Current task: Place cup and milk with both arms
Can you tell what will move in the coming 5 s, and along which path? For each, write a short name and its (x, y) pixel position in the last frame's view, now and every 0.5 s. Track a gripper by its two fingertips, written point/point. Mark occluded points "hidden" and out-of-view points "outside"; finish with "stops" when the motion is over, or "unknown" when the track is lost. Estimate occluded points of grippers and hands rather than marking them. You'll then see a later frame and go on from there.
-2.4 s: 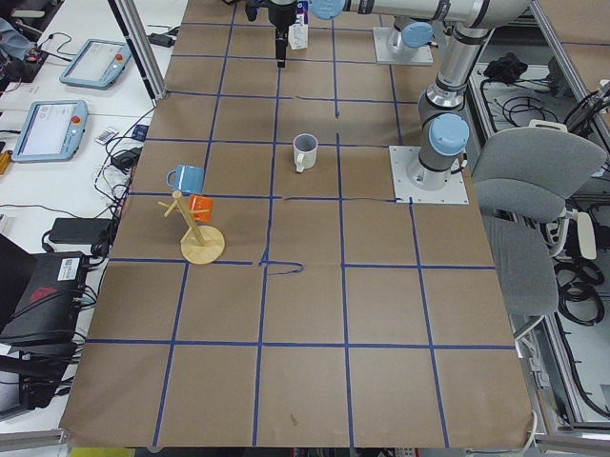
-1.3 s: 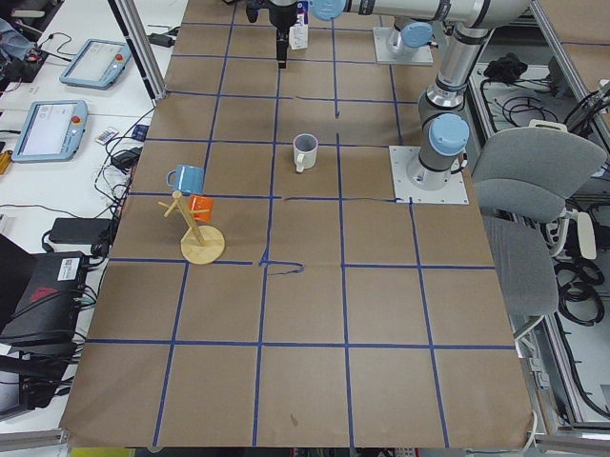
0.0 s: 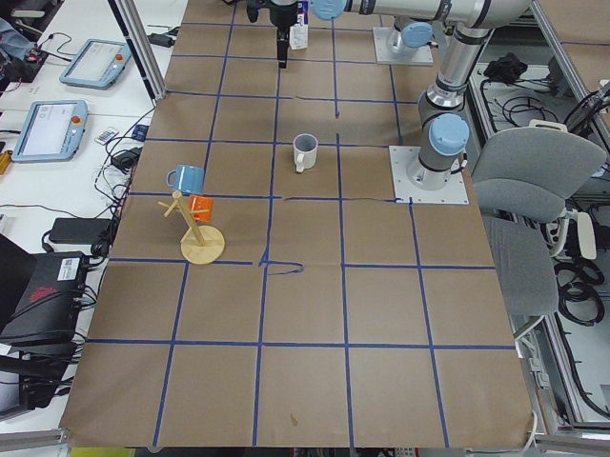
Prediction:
right gripper: (282, 69)/(283, 60) (282, 69)/(283, 60) (282, 69)/(283, 60) (283, 74)/(284, 66) (291, 107)/(290, 98) (300, 138)/(298, 129) (312, 158)/(308, 148) (315, 156)/(311, 148) (319, 155)/(315, 148) stops

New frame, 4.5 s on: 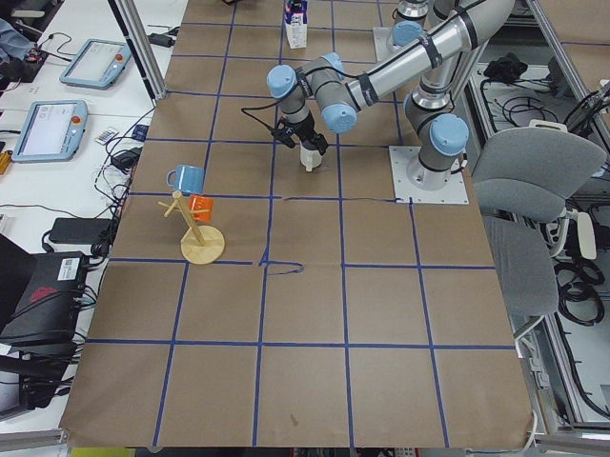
white mug: (311, 152) (311, 152) (299, 148) (286, 142) (272, 125) (258, 100) (249, 84) stops
blue and white milk carton: (296, 23) (293, 18) (290, 16) (288, 14) (287, 13) (286, 13) (286, 14) (285, 14) (277, 19) (267, 28) (255, 42)
left gripper: outside outside outside outside outside outside outside outside (271, 6)/(272, 1) (265, 12)/(266, 7) (253, 25)/(254, 20)
right gripper: (322, 153)/(318, 148) (323, 153)/(318, 148) (311, 147)/(306, 143) (297, 139)/(292, 136) (282, 121)/(278, 119) (267, 96)/(263, 94) (257, 79)/(252, 78) (256, 80)/(252, 79) (259, 76)/(250, 74) (265, 72)/(255, 67) (271, 67)/(264, 60)

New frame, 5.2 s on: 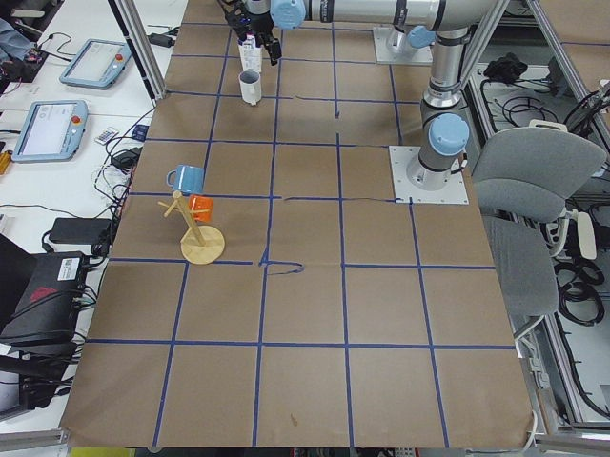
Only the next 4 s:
blue and white milk carton: (250, 49) (248, 53) (246, 57) stops
right gripper: (274, 65)/(269, 56) (279, 71)/(274, 63) (283, 78)/(280, 69) (286, 84)/(285, 74) stops

